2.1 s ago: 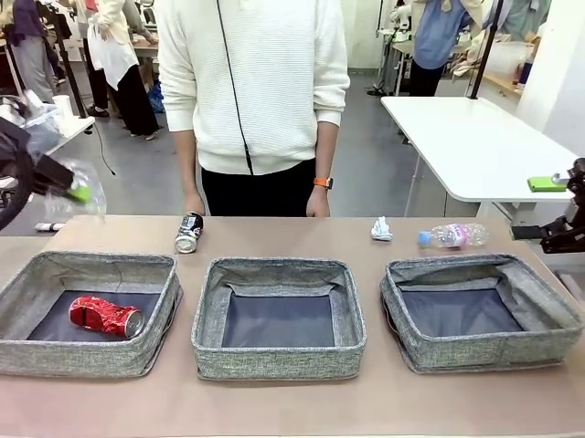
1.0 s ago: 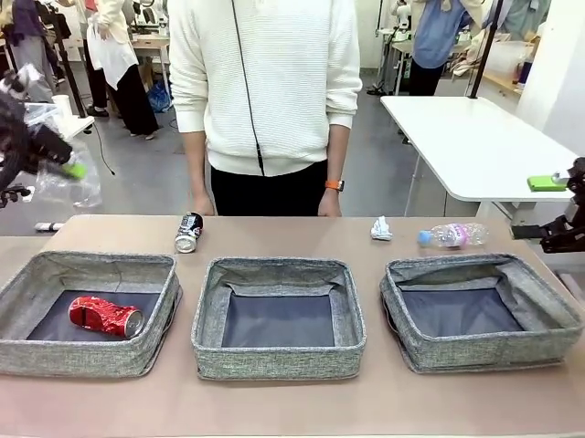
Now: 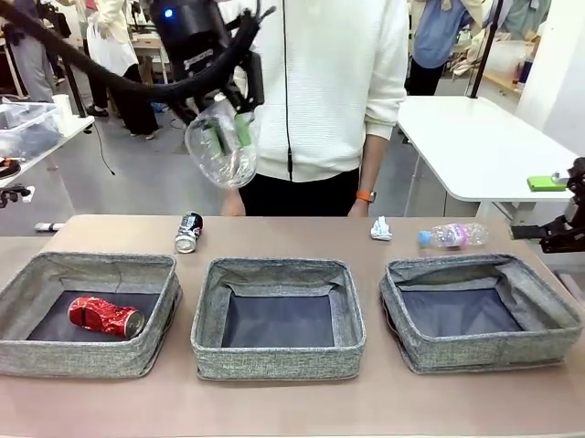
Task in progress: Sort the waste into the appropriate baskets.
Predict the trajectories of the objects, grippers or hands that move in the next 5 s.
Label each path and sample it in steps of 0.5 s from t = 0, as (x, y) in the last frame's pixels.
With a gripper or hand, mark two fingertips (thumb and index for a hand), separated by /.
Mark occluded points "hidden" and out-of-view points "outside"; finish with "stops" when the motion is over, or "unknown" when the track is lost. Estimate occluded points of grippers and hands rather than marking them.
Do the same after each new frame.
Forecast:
crushed clear plastic cup: (221, 144) (259, 97) (278, 67) (282, 67) (282, 67) (282, 67) (282, 67) (282, 67) (313, 106) (363, 173) (414, 239)
hand on the left: (242, 224)/(236, 236) (229, 225)/(223, 237) (225, 225)/(219, 237) (222, 226)/(216, 237) (221, 226)/(215, 238) (221, 226)/(215, 238) (222, 224)/(216, 236) stops
hand on the right: (348, 232)/(354, 244) (333, 232)/(338, 243) (328, 231)/(334, 243) (325, 230)/(331, 242) (324, 230)/(330, 242) (310, 199)/(308, 206) (378, 175)/(409, 189) (390, 194)/(426, 214) (395, 202)/(433, 224) stops
robot's left gripper: (251, 145)/(232, 153) (289, 103)/(270, 112) (309, 68)/(291, 82) (311, 71)/(293, 86) (311, 72)/(293, 86) (311, 72)/(292, 86) (311, 72)/(292, 86) (311, 72)/(292, 86) (311, 72)/(292, 86) (337, 110)/(319, 123) (439, 231)/(419, 240)
robot's right gripper: (513, 231)/(529, 184) (513, 231)/(529, 184) (513, 231)/(529, 184) (513, 231)/(529, 184) (513, 231)/(529, 184) (513, 231)/(529, 184) (513, 231)/(529, 184) (513, 231)/(529, 184) (513, 231)/(529, 184) outside outside

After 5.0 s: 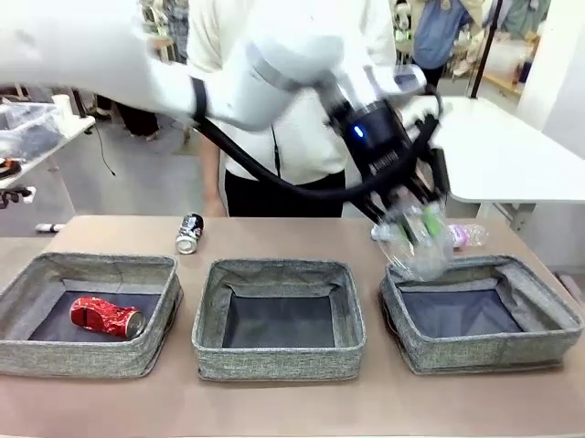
crushed clear plastic cup: (414, 239) (445, 225) (476, 211) (489, 239) (500, 310) (484, 313) stops
hand on the left: (225, 223)/(218, 235) (225, 222)/(218, 234) (225, 222)/(218, 234) (224, 222)/(217, 234) (223, 222)/(217, 234) (219, 223)/(213, 235) (205, 224)/(198, 236) (201, 226)/(195, 238) (200, 223)/(194, 235) (214, 225)/(208, 237) (228, 226)/(221, 238)
hand on the right: (398, 203)/(436, 224) (398, 203)/(437, 225) (399, 203)/(438, 225) (399, 203)/(438, 225) (399, 203)/(440, 225) (348, 185)/(357, 195) (321, 224)/(327, 236) (314, 227)/(320, 239) (313, 226)/(319, 237) (319, 227)/(326, 239) (329, 227)/(335, 239)
robot's left gripper: (439, 231)/(419, 240) (467, 266)/(449, 268) (493, 204)/(475, 209) (508, 194)/(461, 209) (508, 189)/(457, 205) (463, 166)/(410, 185) (283, 60)/(241, 110) (114, 79)/(102, 147) (43, 93)/(51, 163) (57, 166)/(60, 228) (49, 149)/(52, 214)
robot's right gripper: outside outside outside outside outside outside outside (505, 211)/(522, 157) (428, 202)/(435, 146) (434, 182)/(441, 124) (428, 189)/(435, 133)

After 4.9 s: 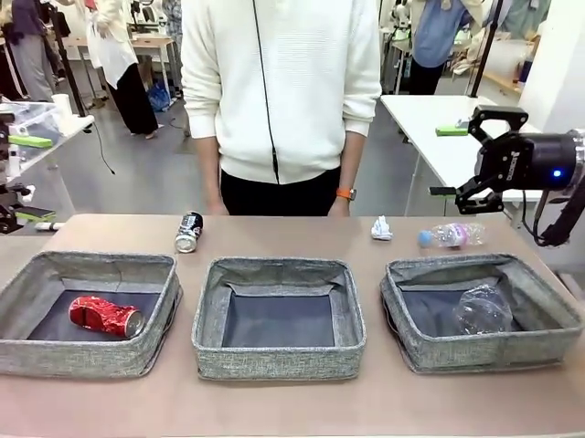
hand on the right: (328, 229)/(334, 241) (333, 220)/(341, 231) (345, 194)/(348, 207) (356, 182)/(372, 203) (355, 180)/(377, 202) (356, 179)/(378, 200) (353, 179)/(375, 201) (356, 180)/(379, 201) (355, 180)/(378, 202) stops
robot's right gripper: (428, 189)/(435, 133) (429, 189)/(435, 132) (429, 189)/(435, 132) (428, 189)/(435, 132) (428, 189)/(435, 132) (399, 192)/(377, 154) (467, 207)/(424, 194) (482, 214)/(436, 208) (431, 207)/(396, 208) (415, 218)/(384, 218) (402, 225)/(374, 222)

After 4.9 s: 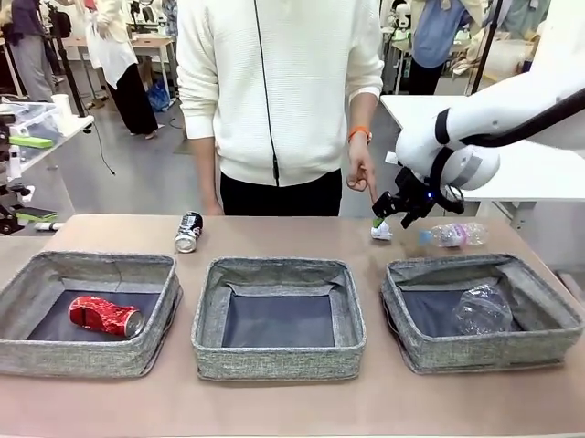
crumpled white paper: (381, 229) (381, 229) (382, 229) (381, 228) (393, 226) (415, 217) (439, 207) (434, 190) (399, 159) (336, 115) (283, 87)
hand on the left: (222, 228)/(216, 240) (222, 228)/(216, 240) (222, 227)/(216, 239) (222, 227)/(216, 239) (222, 227)/(216, 239) (219, 227)/(213, 239) (216, 226)/(209, 238) (205, 225)/(199, 237) (199, 224)/(193, 236) (208, 225)/(201, 237) (225, 226)/(218, 238)
hand on the right: (352, 182)/(375, 204) (350, 181)/(372, 204) (349, 180)/(371, 203) (349, 180)/(371, 202) (350, 180)/(372, 201) (342, 195)/(358, 213) (331, 215)/(341, 228) (319, 221)/(327, 233) (313, 222)/(320, 233) (318, 221)/(325, 233) (328, 225)/(334, 237)
robot's right gripper: (404, 225)/(376, 223) (396, 224)/(369, 220) (381, 230)/(379, 229) (385, 228)/(376, 227) (386, 226)/(385, 226) (441, 198)/(439, 198) (440, 203)/(438, 203) (447, 202)/(444, 202) (408, 145)/(404, 146) (325, 124)/(321, 124) (285, 88)/(281, 89)

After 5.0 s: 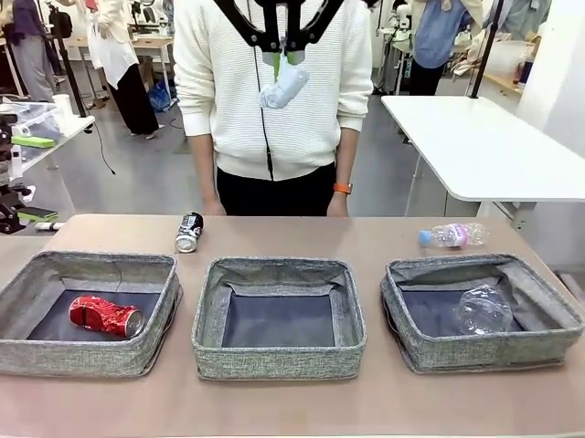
crumpled white paper: (283, 87) (284, 94) (284, 96) (284, 96) (284, 96) (284, 96) (280, 116) (274, 162) (278, 206) (283, 249) (302, 303)
hand on the right: (328, 225)/(334, 237) (329, 228)/(334, 240) (311, 215)/(315, 230) (289, 199)/(292, 217) (271, 193)/(273, 214) (269, 211)/(275, 233) (270, 210)/(276, 232) (270, 210)/(276, 232) (270, 210)/(276, 231) (270, 210)/(276, 231) (275, 204)/(282, 224)
robot's right gripper: (285, 88)/(281, 89) (286, 99)/(282, 99) (286, 99)/(282, 99) (286, 99)/(282, 99) (286, 99)/(282, 99) (286, 99)/(282, 99) (286, 100)/(282, 100) (271, 198)/(267, 198) (286, 265)/(284, 265) (306, 259)/(265, 258) (316, 258)/(262, 257)

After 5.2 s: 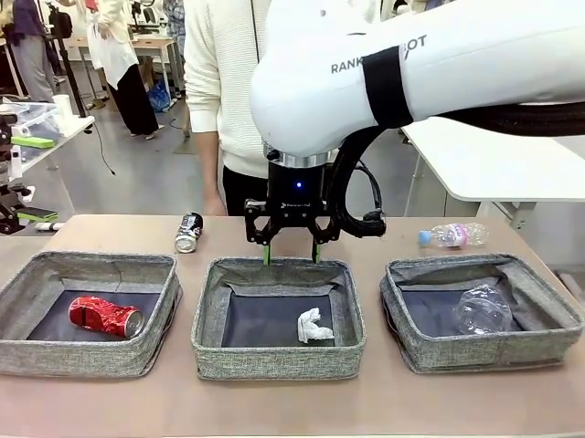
hand on the left: (226, 223)/(219, 235) (216, 225)/(209, 237) (203, 227)/(196, 239) (198, 228)/(191, 239) (198, 228)/(192, 240) (218, 230)/(211, 242) (222, 229)/(216, 241) (220, 227)/(214, 239) stops
hand on the right: (279, 200)/(285, 219) (320, 214)/(325, 226) (316, 224)/(322, 235) (314, 228)/(320, 240) (313, 229)/(319, 241) (325, 231)/(331, 243) (332, 227)/(337, 239) (376, 185)/(376, 197) (398, 184)/(425, 197) (402, 184)/(435, 199) (401, 185)/(434, 200)
robot's right gripper: (312, 260)/(268, 259) (318, 259)/(263, 258) (370, 199)/(324, 162) (502, 237)/(497, 179) (483, 215)/(486, 152) (496, 226)/(500, 162) stops

